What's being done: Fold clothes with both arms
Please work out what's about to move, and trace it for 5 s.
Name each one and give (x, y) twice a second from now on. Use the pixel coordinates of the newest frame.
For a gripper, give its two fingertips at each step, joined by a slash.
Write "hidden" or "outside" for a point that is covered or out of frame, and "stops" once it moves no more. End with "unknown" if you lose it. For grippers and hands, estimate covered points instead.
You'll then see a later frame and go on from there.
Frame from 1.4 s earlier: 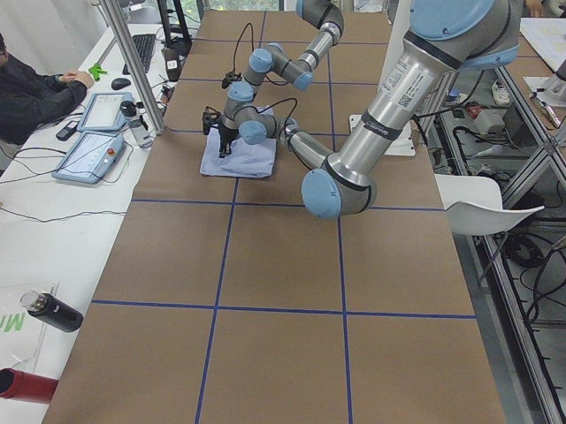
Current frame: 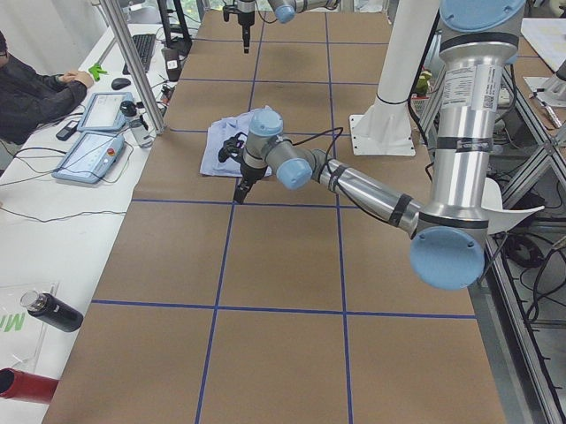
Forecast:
robot's left gripper: (240, 204)/(253, 186) (256, 261)/(269, 236) (274, 290)/(281, 260) (287, 297)/(292, 266) (285, 294)/(290, 262) (289, 296)/(293, 263) (294, 299)/(297, 266) (296, 300)/(298, 267) stops
robot's right gripper: (247, 53)/(247, 43) (267, 23)/(263, 14) (283, 8)/outside (286, 6)/outside (288, 7)/outside (293, 1)/outside stops

